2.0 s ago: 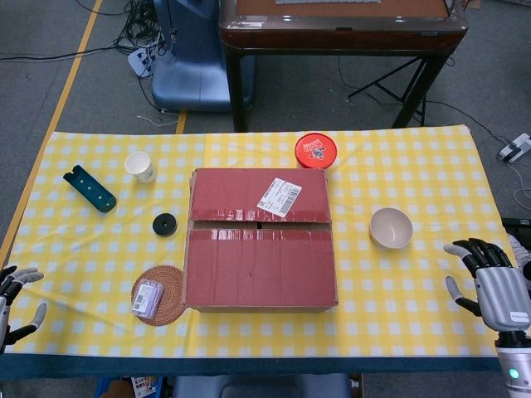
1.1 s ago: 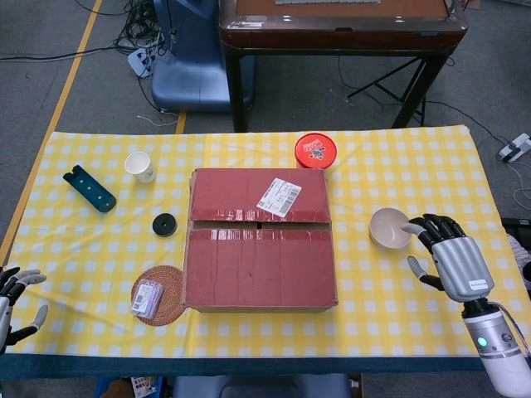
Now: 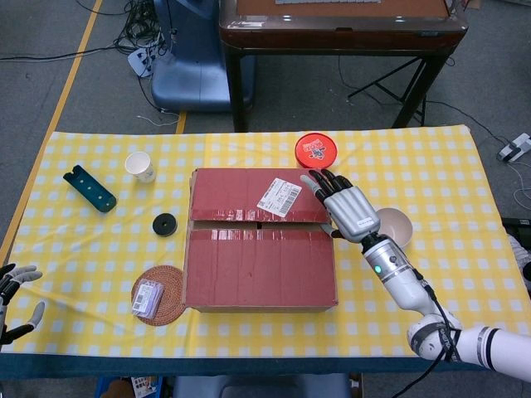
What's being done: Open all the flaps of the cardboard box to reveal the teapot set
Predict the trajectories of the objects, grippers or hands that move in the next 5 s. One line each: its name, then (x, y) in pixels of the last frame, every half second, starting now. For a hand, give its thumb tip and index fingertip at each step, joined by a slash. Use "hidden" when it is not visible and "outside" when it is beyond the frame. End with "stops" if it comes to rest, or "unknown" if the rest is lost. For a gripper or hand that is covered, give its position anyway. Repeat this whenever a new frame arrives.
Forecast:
red cardboard box: (261, 240) (261, 238) (261, 230) (261, 218) (261, 222) (261, 226) stops
left robot hand: (42, 302)/(42, 274) (41, 305)/(41, 276) (41, 307)/(41, 278) (39, 310)/(39, 281) (42, 309)/(42, 281) (46, 310)/(47, 282) (43, 313)/(44, 285) (42, 313)/(43, 285) (46, 310)/(46, 282) (48, 308)/(49, 280) (50, 306)/(51, 278)
right robot hand: (322, 225)/(300, 177) (320, 206)/(300, 151) (323, 156)/(313, 99) (336, 137)/(332, 81) (328, 155)/(316, 111) (327, 206)/(304, 201) (316, 226)/(295, 223) (314, 230)/(297, 228) (323, 233)/(300, 233) (335, 250)/(304, 253) (345, 278)/(310, 286)

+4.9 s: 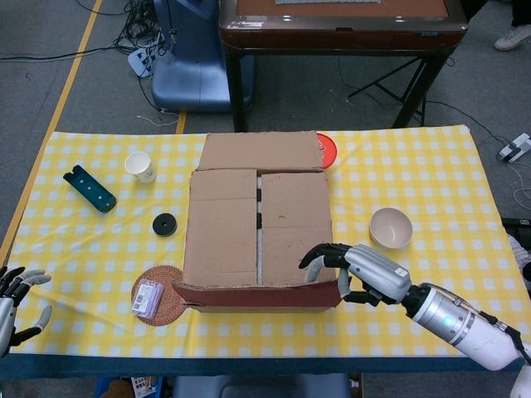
red cardboard box: (261, 226) (261, 230) (261, 263) (261, 251) stops
left robot hand: (50, 306)/(51, 278) (51, 306)/(52, 278) (51, 306)/(51, 277) (70, 282)/(76, 253) (156, 268)/(175, 241) (228, 283)/(250, 261) (258, 285)/(276, 265) (259, 274)/(269, 255) (257, 274)/(266, 257) (251, 272)/(258, 255) (230, 258)/(237, 240)
right robot hand: (343, 274)/(309, 280) (355, 295)/(318, 311) (360, 294)/(322, 309) (372, 266)/(346, 265) (422, 245)/(398, 229) (437, 243)/(413, 225) (442, 245)/(418, 227) (445, 247)/(421, 229) stops

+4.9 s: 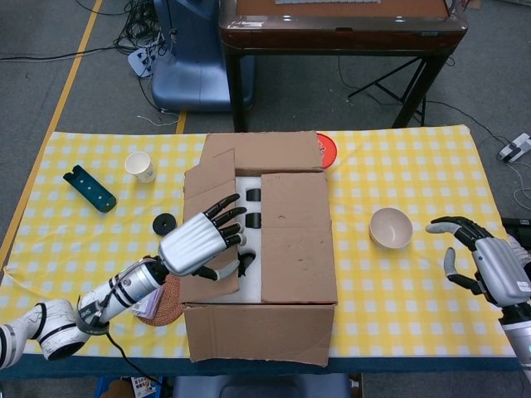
red cardboard box: (260, 249) (255, 246) (249, 243) (242, 242) (247, 245) stops
left robot hand: (238, 261)/(245, 243) (199, 243)/(205, 227) (164, 227)/(169, 213) (145, 218)/(150, 205) (130, 217)/(133, 202) (114, 223)/(119, 205) (89, 233)/(91, 217) (82, 242)/(85, 227) (83, 244)/(85, 230) (83, 243)/(85, 229) (81, 240)/(85, 225)
right robot hand: (451, 248)/(426, 229) (445, 246)/(420, 227) (441, 244)/(416, 225) (438, 243)/(414, 225) (417, 243)/(392, 227) (357, 246)/(327, 234) (293, 240)/(267, 234) (264, 238)/(242, 235) (261, 244)/(242, 242) (267, 245)/(248, 242) (283, 238)/(261, 233)

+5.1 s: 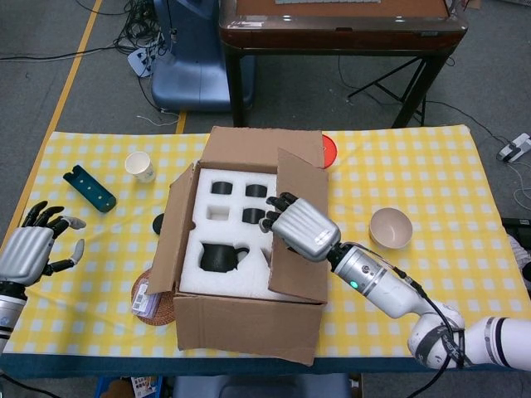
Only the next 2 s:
red cardboard box: (247, 245) (247, 245) (259, 244) stops
right robot hand: (286, 237)/(264, 231) (317, 232)/(294, 222) (364, 231)/(341, 221) (399, 231)/(379, 220) (409, 234)/(392, 220)

